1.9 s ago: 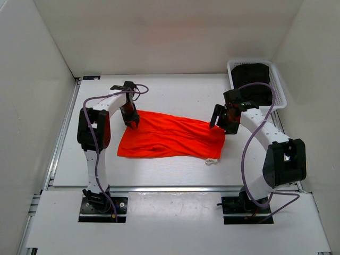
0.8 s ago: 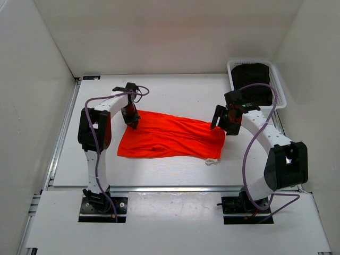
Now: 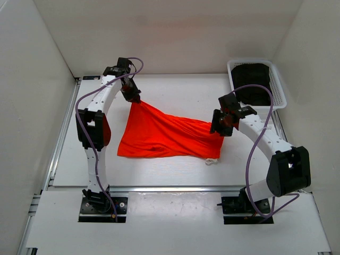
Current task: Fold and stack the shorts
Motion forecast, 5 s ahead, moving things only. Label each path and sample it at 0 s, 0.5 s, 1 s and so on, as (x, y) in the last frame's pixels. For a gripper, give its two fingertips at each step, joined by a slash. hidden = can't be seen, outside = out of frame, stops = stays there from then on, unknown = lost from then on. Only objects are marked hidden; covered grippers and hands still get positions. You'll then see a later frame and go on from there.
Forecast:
orange shorts with white drawstring: (166, 135) (166, 135) (167, 134) (168, 132) (169, 131) (169, 131) (170, 131) (173, 134) (173, 137) (176, 139) (179, 143)
robot's left gripper: (140, 102)/(140, 102) (140, 104)/(140, 104) (140, 107)/(140, 107) (130, 110)/(143, 102) (119, 136)/(131, 130) (126, 140)/(129, 139) (127, 138)/(127, 138) (126, 145)/(126, 145) (120, 151)/(134, 144) (121, 145)/(134, 139) (119, 144)/(134, 137)
robot's right gripper: (211, 133)/(219, 135) (203, 139)/(211, 143) (211, 128)/(211, 128) (206, 118)/(217, 127) (214, 123)/(226, 131) (212, 130)/(226, 138) (214, 139)/(221, 143) (221, 140)/(221, 140) (215, 141)/(229, 149) (221, 149)/(221, 149) (223, 153)/(232, 159)

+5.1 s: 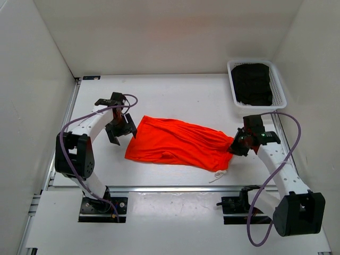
orange shorts with white drawstring: (180, 143) (181, 142) (181, 141) (181, 141) (180, 140) (181, 139) (168, 141) (160, 142) stops
robot's left gripper: (120, 144)/(134, 138) (121, 141)/(135, 135) (121, 140)/(135, 135) (121, 140)/(136, 135) (122, 142)/(136, 137) (121, 142)/(134, 136) (122, 147)/(134, 141) (123, 146)/(135, 140) (132, 130)/(147, 125) (142, 140)/(157, 138) (154, 137)/(154, 137)
robot's right gripper: (228, 150)/(229, 151) (227, 138)/(228, 138) (219, 126)/(232, 134) (223, 140)/(236, 148) (224, 140)/(228, 141) (229, 136)/(229, 136) (203, 116)/(203, 116) (141, 128)/(156, 123) (188, 129)/(204, 132) (182, 135)/(197, 139) (181, 139)/(187, 142)

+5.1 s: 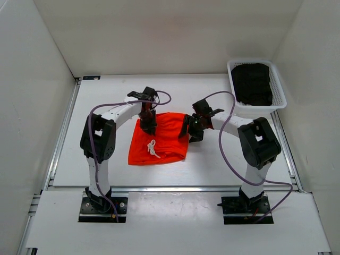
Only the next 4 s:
orange shorts with white drawstring: (159, 140) (141, 142) (149, 142) (159, 142) stops
robot's left gripper: (154, 135)/(154, 135) (131, 139)/(131, 139) (129, 145)/(130, 145) (144, 136)/(145, 136) (133, 147)/(148, 143) (145, 125)/(145, 125) (141, 121)/(150, 119) (114, 125)/(131, 120) (113, 143)/(129, 136)
robot's right gripper: (178, 137)/(189, 141) (171, 137)/(185, 140) (159, 146)/(159, 146) (177, 139)/(192, 141) (184, 141)/(200, 142) (178, 127)/(178, 127) (176, 119)/(192, 121) (219, 125)/(238, 131) (227, 134)/(246, 140)

